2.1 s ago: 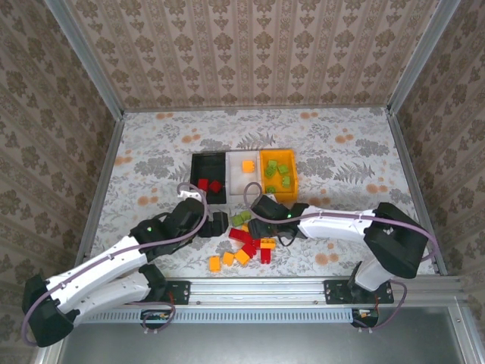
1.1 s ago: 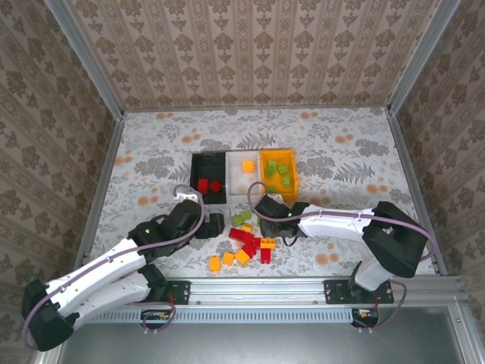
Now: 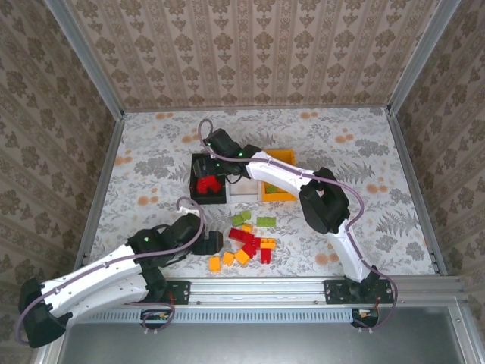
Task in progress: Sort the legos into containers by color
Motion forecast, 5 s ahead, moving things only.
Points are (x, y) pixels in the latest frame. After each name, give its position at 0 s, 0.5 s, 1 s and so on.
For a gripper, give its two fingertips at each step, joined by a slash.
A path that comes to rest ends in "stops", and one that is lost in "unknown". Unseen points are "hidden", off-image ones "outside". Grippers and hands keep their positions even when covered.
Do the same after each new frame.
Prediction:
orange brick: (214, 263) hidden hidden hidden hidden (253, 177) stops
robot's left gripper: (192, 237)/(218, 238) (201, 260)/(221, 263) (206, 261)/(216, 263) (218, 219)/(227, 220) (243, 168)/(251, 169) (246, 167)/(267, 171) (226, 224)/(247, 234) (219, 249)/(240, 258) (226, 250)/(246, 257) (217, 248)/(239, 256) (213, 256)/(232, 262)
robot's right gripper: (198, 170)/(214, 166) (212, 168)/(229, 165) (226, 167)/(243, 165) (257, 172)/(274, 173) (284, 190)/(301, 192) (287, 192)/(305, 194) stops

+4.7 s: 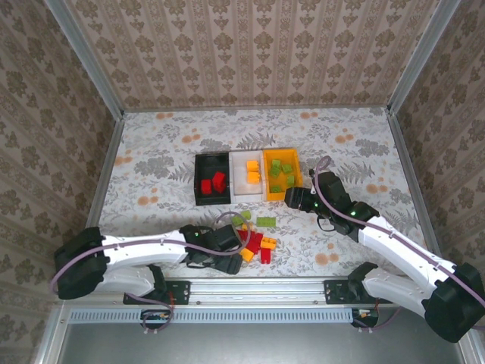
robot's left gripper: (212, 256)/(234, 264) (214, 256)/(228, 262) (219, 254)/(227, 257) (237, 195)/(245, 197) (244, 171)/(253, 173) (240, 164)/(261, 168) (222, 188)/(248, 193) (207, 206)/(234, 207) (206, 207)/(232, 208) (202, 210)/(228, 210) (200, 212)/(227, 211)
robot's right gripper: (288, 193)/(307, 195) (289, 193)/(307, 195) (289, 193)/(307, 195) (290, 191)/(308, 194) (290, 194)/(308, 196) (282, 202)/(300, 203) (263, 231)/(278, 225) (264, 242)/(278, 233) (277, 232)/(295, 225) (278, 236)/(291, 230) (267, 213)/(274, 210)

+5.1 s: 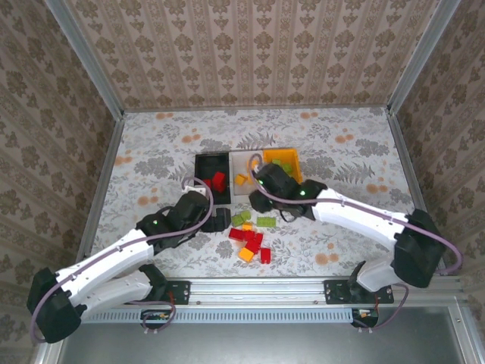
orange brick: (246, 255) (246, 255) hidden hidden hidden hidden hidden (254, 189) stops
long green brick: (266, 221) (266, 221) (266, 221) (266, 221) (266, 221) (266, 221) (266, 221) (266, 221) hidden hidden (280, 228)
robot's left gripper: (199, 214)/(226, 214) (209, 224)/(234, 229) (235, 241)/(253, 256) (240, 251)/(250, 261) (241, 233)/(250, 240) (244, 177)/(255, 180) (247, 173)/(262, 175) (239, 168)/(265, 172) (221, 204)/(247, 209) (206, 209)/(231, 210) (203, 212)/(228, 212)
robot's right gripper: (255, 199)/(262, 196) (239, 173)/(252, 171) (243, 171)/(261, 169) (256, 164)/(274, 164) (264, 167)/(282, 168) (280, 188)/(299, 189) (286, 198)/(304, 200) (275, 211)/(288, 209) (259, 212)/(272, 208) (260, 227)/(270, 223) (267, 226)/(277, 222)

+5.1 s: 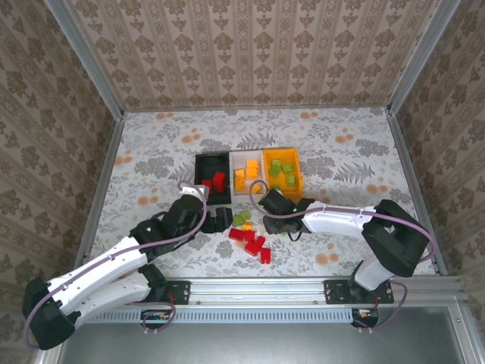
long green brick: (280, 228) (289, 227) (288, 231) (286, 233) hidden hidden hidden (281, 178) stops
robot's left gripper: (203, 212)/(228, 212) (203, 214)/(228, 213) (201, 216)/(226, 216) (200, 215)/(225, 214) (200, 215)/(225, 215) (201, 215)/(226, 216) (206, 218)/(230, 220) (226, 226)/(247, 234) (209, 235)/(226, 240) (198, 223)/(223, 226) (200, 210)/(215, 211)
robot's right gripper: (271, 223)/(280, 220) (279, 222)/(298, 217) (280, 230)/(293, 226) (281, 230)/(289, 227) (282, 222)/(289, 220) (276, 168)/(283, 168) (267, 166)/(286, 166) (271, 170)/(289, 170) (272, 171)/(291, 171) (273, 172)/(292, 172) (276, 170)/(295, 171)

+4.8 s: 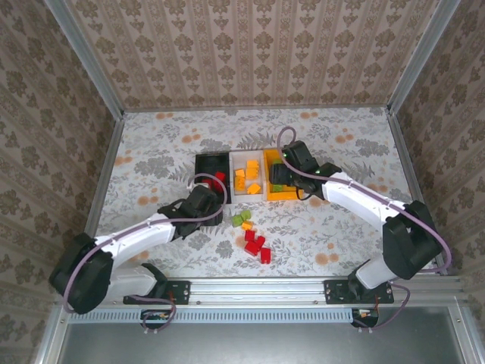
small green brick: (246, 215) (246, 215) (246, 215) (246, 215) (246, 215) hidden hidden hidden hidden (286, 186) (286, 186)
small green brick: (237, 220) (237, 220) (237, 220) (237, 220) (237, 220) hidden (237, 220) (225, 221) (225, 221) hidden hidden
robot's left gripper: (197, 211)/(216, 211) (203, 212)/(210, 212) (205, 197)/(210, 197) (203, 176)/(214, 175) (205, 170)/(233, 169) (186, 210)/(212, 208) (182, 214)/(208, 210) (185, 215)/(211, 211) (194, 215)/(221, 214) (210, 215)/(229, 217) (223, 219)/(229, 220)
robot's right gripper: (275, 173)/(294, 173) (277, 168)/(296, 169) (280, 171)/(299, 172) (283, 181)/(302, 182) (254, 216)/(272, 210) (237, 215)/(256, 211) (241, 212)/(253, 210) (251, 206)/(258, 205) (280, 167)/(288, 167) (272, 164)/(291, 166) (282, 168)/(302, 170)

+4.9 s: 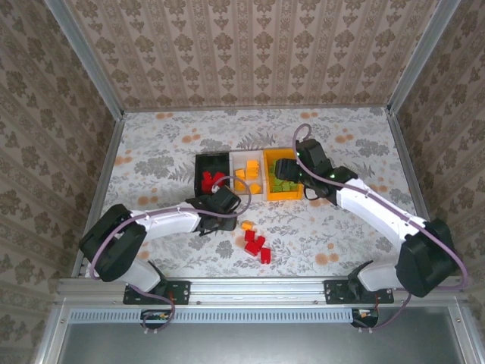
small orange brick: (247, 225) (247, 225) (247, 225) (247, 225) hidden hidden hidden hidden (249, 182) stops
robot's left gripper: (219, 218)/(231, 220) (236, 202)/(241, 203) (279, 158)/(283, 159) (268, 157)/(289, 161) (211, 194)/(238, 196) (186, 215)/(212, 213) (183, 216)/(209, 213) (192, 217)/(218, 216) (216, 223)/(240, 231) (244, 239)/(261, 254) (247, 242)/(255, 250)
robot's right gripper: (280, 167)/(299, 168) (291, 177)/(310, 180) (299, 188)/(318, 191) (293, 194)/(312, 195) (248, 230)/(264, 220) (241, 228)/(252, 221) (249, 218)/(257, 213) (240, 172)/(249, 170) (235, 169)/(253, 167) (249, 168)/(268, 167) (253, 166)/(272, 166)

